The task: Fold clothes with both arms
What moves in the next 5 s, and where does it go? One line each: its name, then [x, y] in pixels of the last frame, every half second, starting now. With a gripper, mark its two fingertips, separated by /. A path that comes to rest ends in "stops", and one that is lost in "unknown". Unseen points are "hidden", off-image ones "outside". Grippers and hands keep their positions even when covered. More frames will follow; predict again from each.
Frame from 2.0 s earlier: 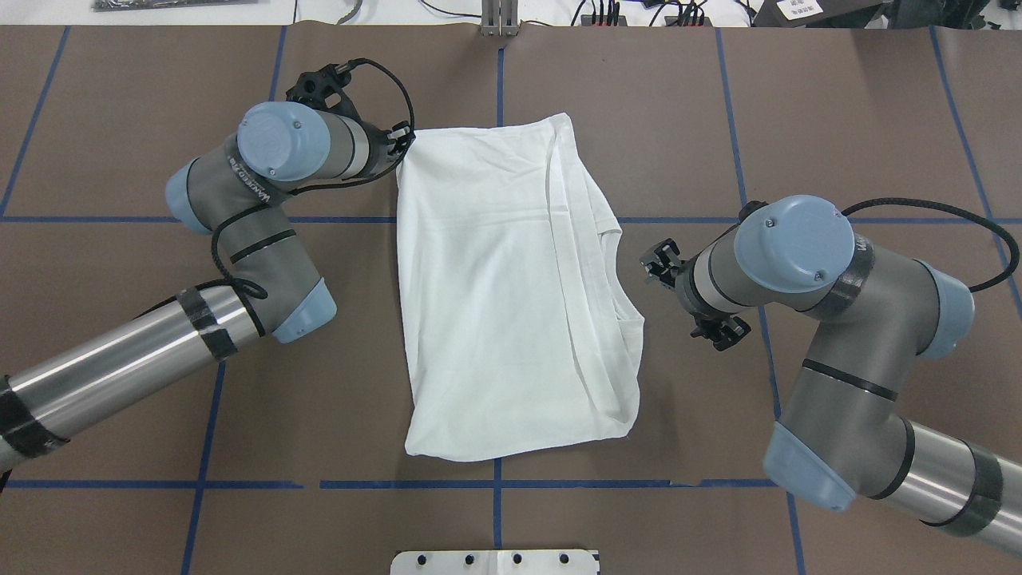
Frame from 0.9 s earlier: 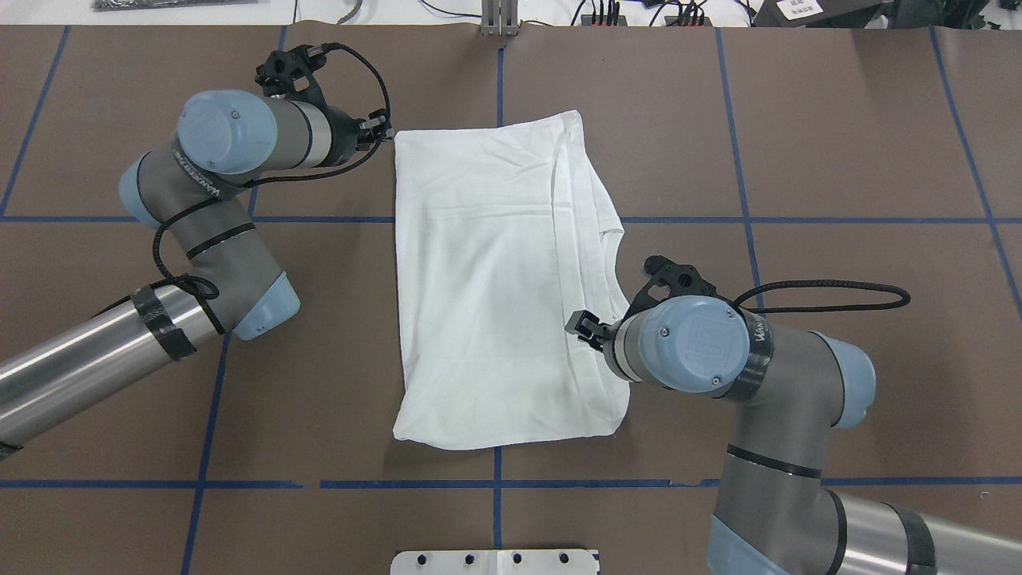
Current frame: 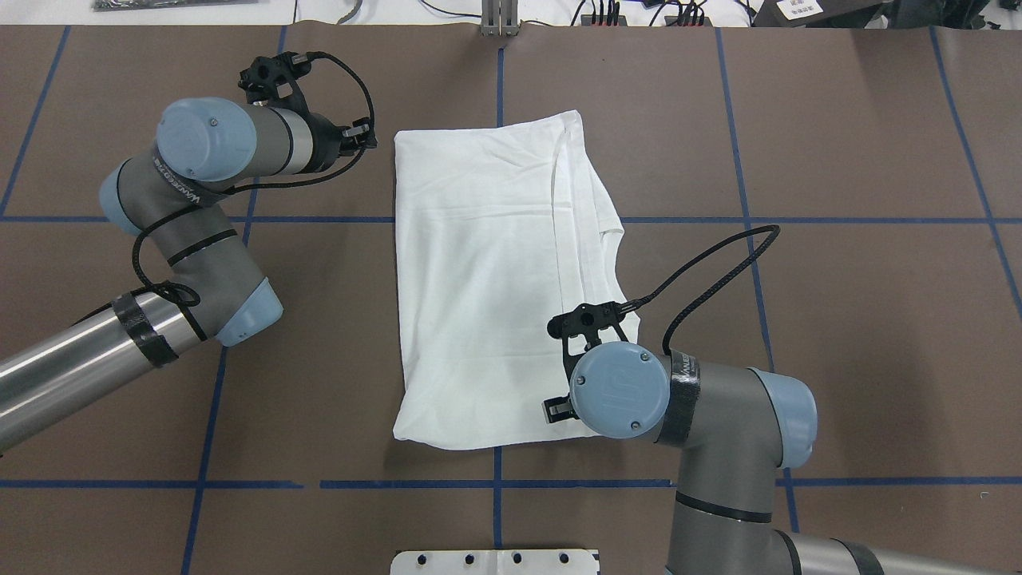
white t-shirt: [506, 284] [507, 284] [508, 284] [508, 284] [508, 284] [508, 284] [508, 284] [509, 286] [510, 289] [514, 298] [518, 304]
robot's left gripper: [353, 148]/[374, 140] [353, 148]/[374, 140] [353, 148]/[374, 140] [354, 148]/[375, 141] [354, 149]/[375, 141] [353, 148]/[374, 141] [355, 147]/[376, 140] [356, 147]/[377, 139] [356, 151]/[377, 142] [342, 252]/[364, 240] [362, 372]/[385, 357]
robot's right gripper: [570, 407]/[630, 391] [590, 411]/[650, 392] [632, 408]/[692, 386] [609, 401]/[675, 402] [574, 381]/[621, 424] [574, 391]/[610, 441] [587, 385]/[610, 420] [599, 397]/[604, 406] [603, 402]/[606, 406] [608, 419]/[611, 424] [617, 425]/[620, 430]

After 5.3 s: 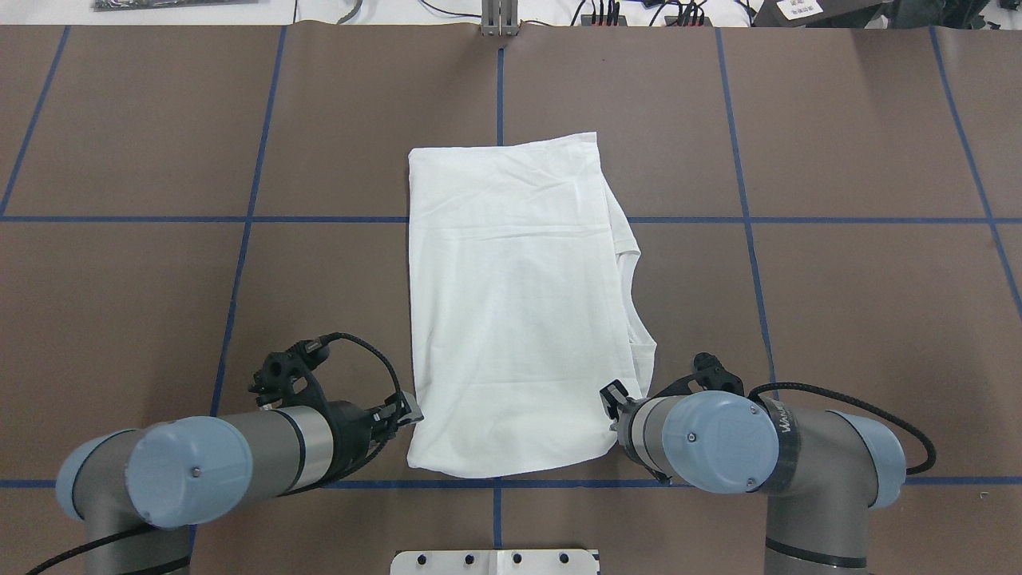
white t-shirt: [521, 308] [521, 308] [521, 308] [521, 308] [521, 308] [522, 312] [530, 347] [529, 317] [527, 287] [522, 270] [526, 247]
robot's left gripper: [392, 424]/[418, 408] [409, 446]/[437, 429] [404, 449]/[433, 431] [407, 465]/[434, 448] [423, 461]/[424, 460] [425, 456]/[426, 455] [433, 494]/[434, 492] [426, 414]/[428, 412] [413, 289]/[414, 288] [408, 229]/[409, 228] [410, 201]/[412, 200]
robot's right gripper: [618, 426]/[621, 430] [618, 426]/[621, 431] [618, 426]/[621, 431] [617, 426]/[620, 431] [617, 426]/[620, 431] [617, 427]/[620, 431] [642, 447]/[645, 452] [643, 392]/[646, 398] [623, 296]/[626, 301] [609, 229]/[612, 233] [592, 187]/[595, 190]

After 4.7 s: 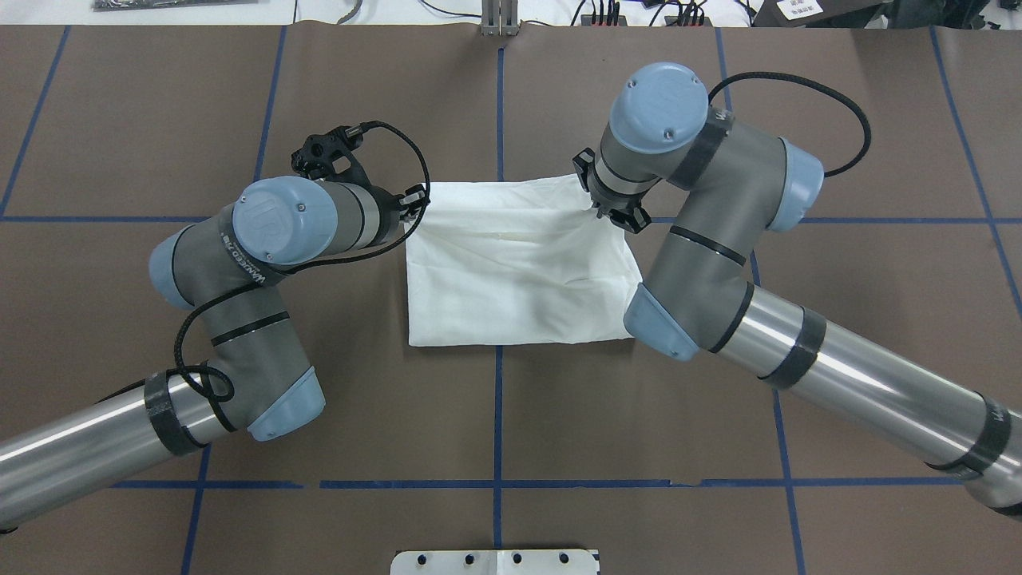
white t-shirt: [519, 262] [533, 233] [538, 222] stops
robot's left gripper: [409, 214]/[410, 213] [409, 187]/[418, 183] [394, 146]/[409, 139] [374, 155]/[390, 149] [296, 152]/[315, 151] [139, 131]/[159, 139] outside outside outside outside outside
robot's right gripper: [600, 210]/[603, 214] [591, 159]/[594, 163] [607, 103]/[627, 121] [637, 71]/[684, 103] [756, 97]/[811, 116] [923, 125]/[985, 130] outside outside outside outside outside

